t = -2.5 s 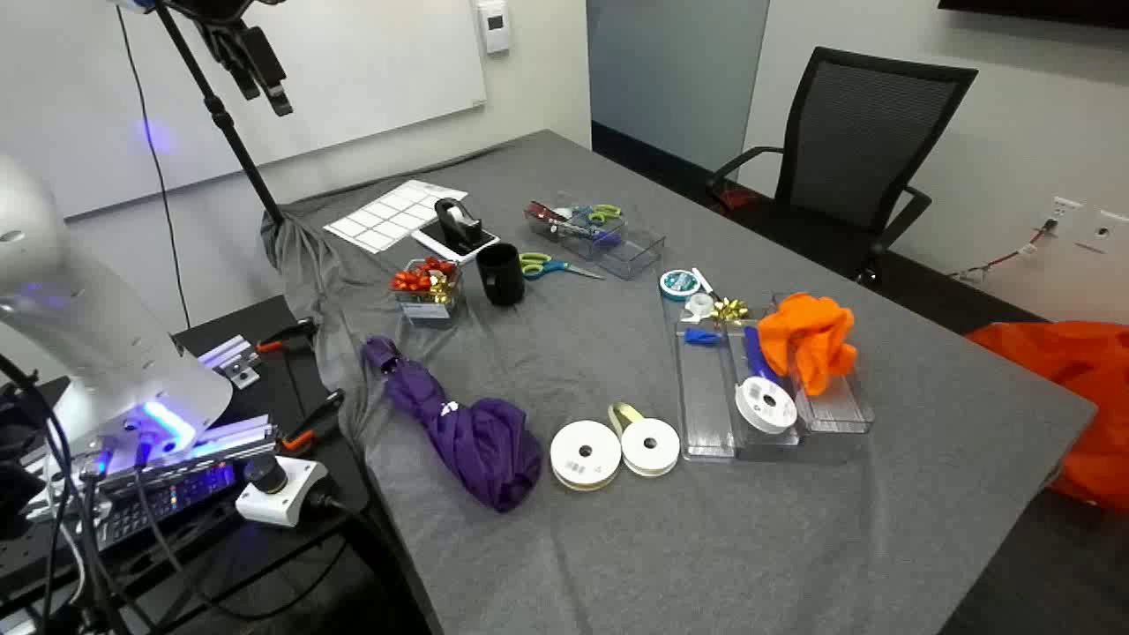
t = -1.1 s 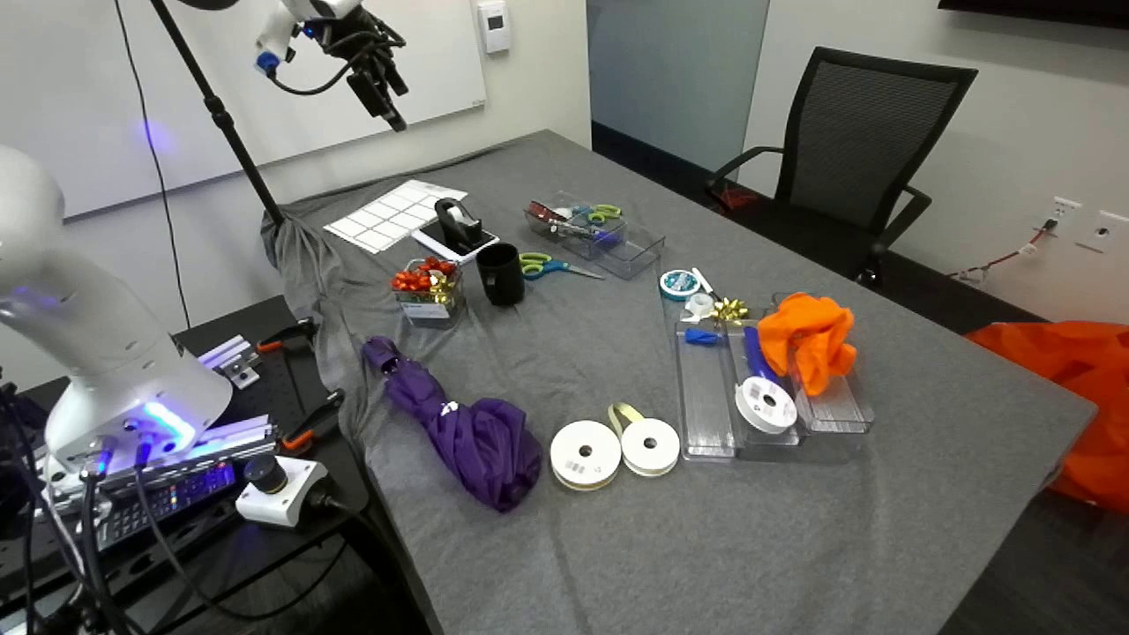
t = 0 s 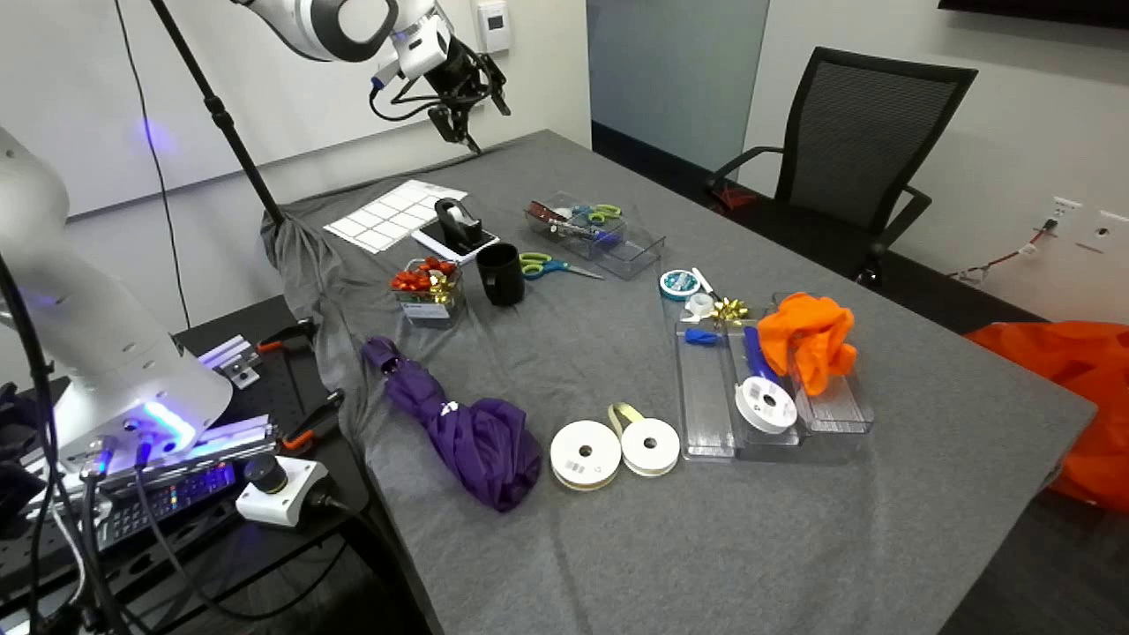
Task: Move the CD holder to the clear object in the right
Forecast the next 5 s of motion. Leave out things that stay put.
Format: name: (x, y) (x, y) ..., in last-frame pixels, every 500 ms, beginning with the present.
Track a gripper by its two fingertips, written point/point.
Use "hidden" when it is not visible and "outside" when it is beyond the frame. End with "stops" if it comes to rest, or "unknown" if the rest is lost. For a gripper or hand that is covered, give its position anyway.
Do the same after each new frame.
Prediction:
red ribbon spool: (549, 217) (549, 217) (549, 217) (549, 217) (549, 217) (549, 215) (549, 213) (549, 211) (553, 204) (556, 202) (554, 184)
gripper: (479, 148)/(505, 113) (483, 148)/(509, 113) (495, 164)/(522, 130) (512, 188)/(540, 159) (519, 199)/(546, 173) (524, 209)/(550, 184) (530, 216)/(555, 191) (540, 211)/(563, 183) (550, 210)/(561, 195) (553, 208)/(561, 199) (551, 188)/(559, 179)

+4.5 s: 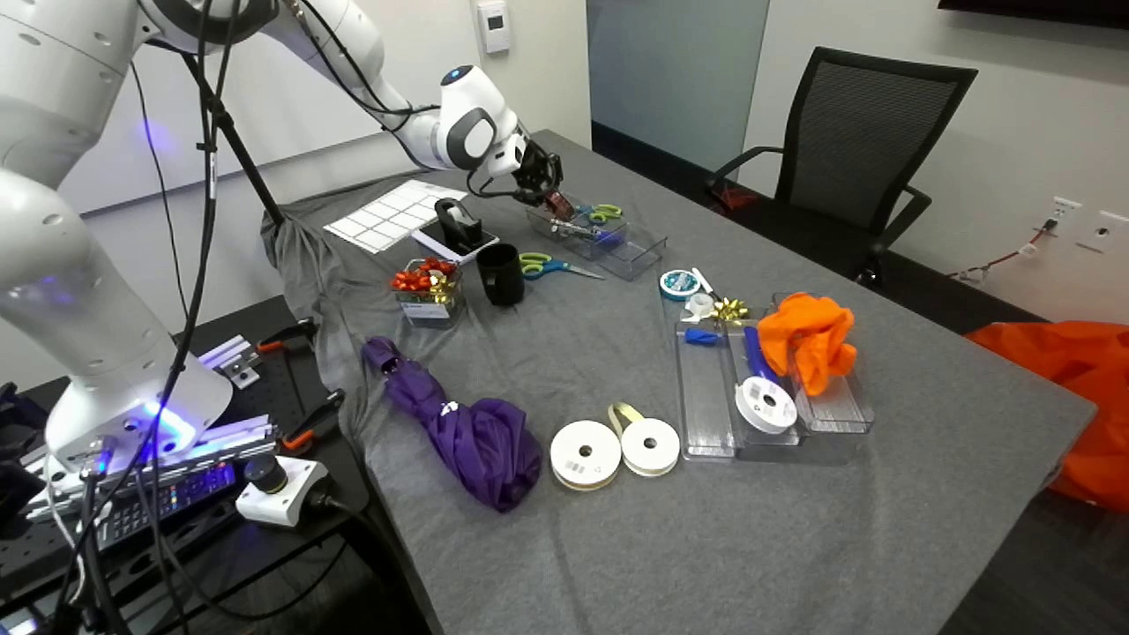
red ribbon spool: (556, 203) (555, 186) (540, 164) (528, 166) (544, 174) (560, 167) (575, 162) (586, 167) (640, 215) (661, 258) (662, 268)
gripper: (553, 208)/(561, 199) (552, 190)/(560, 181) (537, 168)/(545, 159) (527, 169)/(535, 161) (540, 178)/(549, 169) (556, 169)/(568, 161) (569, 164)/(582, 156) (579, 169)/(593, 162) (635, 217)/(650, 210) (656, 260)/(672, 253) (656, 265)/(671, 258)

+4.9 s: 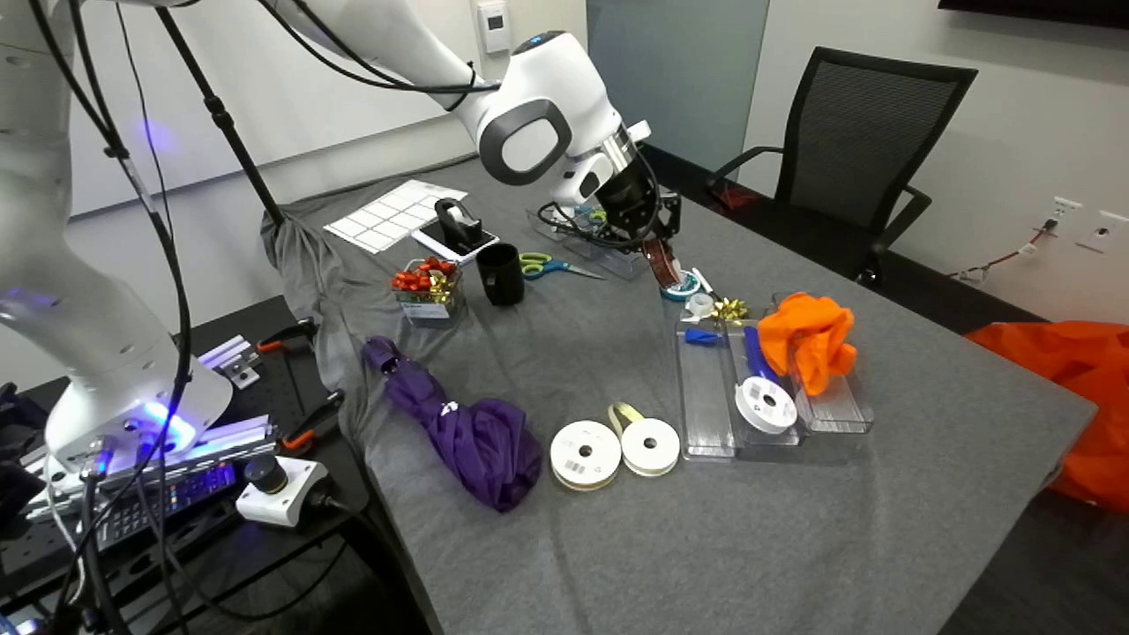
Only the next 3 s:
red ribbon spool: (661, 263) (668, 304) (685, 334) (700, 349) stops
gripper: (656, 263)/(672, 256) (662, 303)/(678, 297) (681, 336)/(697, 332) (695, 347)/(710, 342) (698, 348)/(719, 341) (686, 351)/(731, 335) (680, 349)/(728, 333)

